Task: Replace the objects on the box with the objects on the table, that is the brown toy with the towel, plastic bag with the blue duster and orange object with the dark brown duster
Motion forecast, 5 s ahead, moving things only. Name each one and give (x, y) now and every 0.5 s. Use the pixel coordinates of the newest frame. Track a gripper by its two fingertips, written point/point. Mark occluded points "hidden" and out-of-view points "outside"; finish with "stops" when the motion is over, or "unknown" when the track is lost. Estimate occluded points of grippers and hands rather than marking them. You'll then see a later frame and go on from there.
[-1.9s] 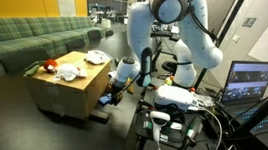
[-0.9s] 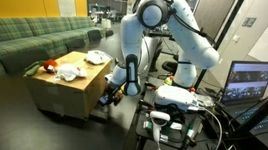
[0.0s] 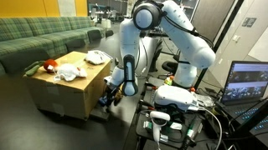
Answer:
blue duster: (105, 100) (105, 100) (106, 100) (107, 100) (109, 101) stops
gripper: (107, 98)/(107, 106) (106, 97)/(106, 105) (105, 99)/(105, 104) (106, 102)/(106, 104) (109, 106)/(109, 106) (107, 110)/(108, 110) (105, 98)/(105, 101) (114, 90)/(112, 98) (121, 96)/(116, 105) (117, 99)/(110, 108) (116, 101)/(108, 109)

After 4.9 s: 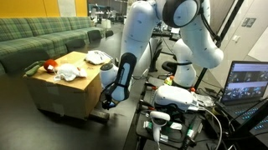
blue duster: (111, 102) (111, 102) (111, 102) (111, 102) (110, 102) (107, 103) (107, 100) (111, 91) (108, 77) (100, 63) (90, 54)
gripper: (116, 101)/(108, 109) (117, 101)/(108, 107) (117, 102)/(107, 108) (115, 102)/(106, 107) (114, 102)/(105, 107) (109, 104)/(105, 106) (109, 104)/(108, 105) (114, 94)/(113, 95) (112, 82)/(111, 83) (102, 69)/(101, 69) (92, 61)/(91, 61)

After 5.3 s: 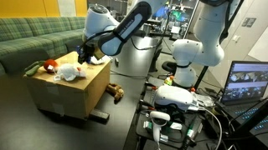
blue duster: (84, 55) (82, 58) (79, 63) (80, 66) stops
white plastic bag: (70, 72) (70, 72) (70, 72) (69, 73) (69, 74) (69, 74) (69, 74) (69, 74) (69, 74) (69, 73) (79, 72)
gripper: (87, 61)/(86, 62) (84, 65)/(83, 66) (83, 66)/(80, 68) (80, 58)/(72, 64) (76, 54)/(67, 62) (74, 64)/(67, 73) (74, 65)/(70, 74) (72, 69)/(70, 78) (70, 73)/(68, 80) (69, 75)/(69, 78) (78, 75)/(78, 76)

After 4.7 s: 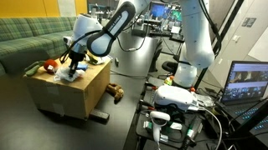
white plastic bag: (69, 73) (88, 72) (106, 76) (113, 83) (114, 92) (110, 95) (107, 105) stops
gripper: (71, 75)/(71, 76) (88, 74)/(88, 75) (107, 78)/(107, 79) (114, 84)/(114, 85) (115, 93)/(115, 94) (112, 91)/(111, 96) (111, 88)/(108, 97) (110, 94)/(106, 105) (110, 106)/(106, 117) (112, 114)/(108, 126) (109, 115)/(105, 127)

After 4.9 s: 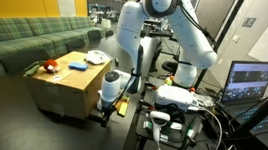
dark brown duster: (99, 115) (99, 115) (99, 116) (97, 116) (97, 117) (96, 120) (96, 120) (96, 118) (98, 115) (102, 107) (101, 99)
gripper: (110, 115)/(105, 127) (108, 114)/(103, 125) (106, 111)/(100, 122) (106, 112)/(100, 123) (106, 116)/(100, 127) (103, 122)/(100, 130) (103, 122)/(100, 130) (103, 122)/(100, 129) (105, 116)/(102, 123) (110, 110)/(107, 118) (110, 102)/(108, 110)

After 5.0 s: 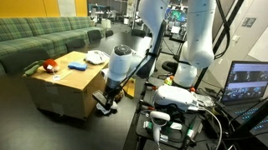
dark brown duster: (101, 99) (89, 83) (76, 69) (66, 65) (63, 72) stops
gripper: (110, 102)/(108, 110) (101, 88)/(97, 96) (86, 69)/(81, 76) (75, 67)/(69, 74) (72, 75)/(66, 81) (72, 73)/(67, 79) (75, 69)/(67, 79) (70, 63)/(61, 73) (61, 57)/(51, 66) (53, 57)/(42, 66) (52, 59)/(40, 67)

